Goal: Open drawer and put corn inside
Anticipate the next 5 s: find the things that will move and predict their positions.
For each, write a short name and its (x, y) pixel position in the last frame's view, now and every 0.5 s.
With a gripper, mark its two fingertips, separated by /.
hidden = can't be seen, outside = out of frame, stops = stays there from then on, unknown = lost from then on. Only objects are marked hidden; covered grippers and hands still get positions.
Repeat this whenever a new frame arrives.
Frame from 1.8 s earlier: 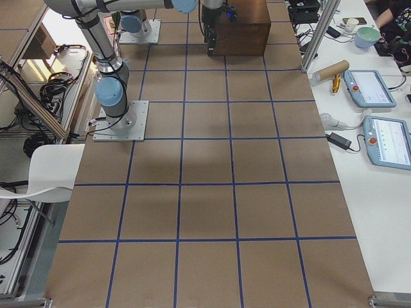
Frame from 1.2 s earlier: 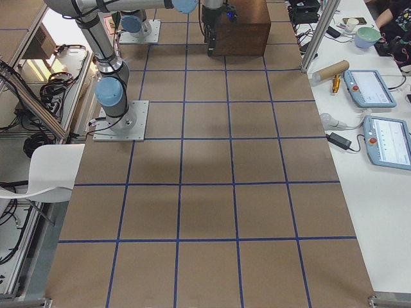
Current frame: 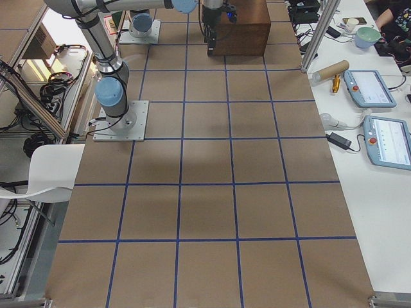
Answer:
robot's left gripper: outside outside outside outside outside/(233, 1) (233, 2)/(234, 3) (233, 5)/(235, 6) (234, 8)/(235, 9) stops

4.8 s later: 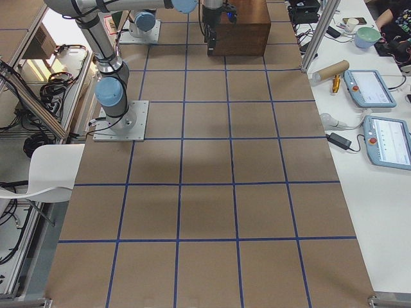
robot's left gripper: (233, 9)/(235, 10) (232, 7)/(233, 8) (231, 4)/(233, 5) (230, 2)/(232, 3) (229, 1)/(231, 3) outside/(230, 1) outside outside outside outside outside

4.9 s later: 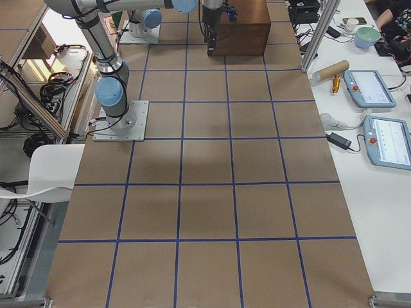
robot's left gripper: outside outside/(221, 5) (219, 2)/(221, 8) (220, 3)/(221, 8) (220, 5)/(221, 7) (220, 5)/(221, 7) outside outside outside outside outside

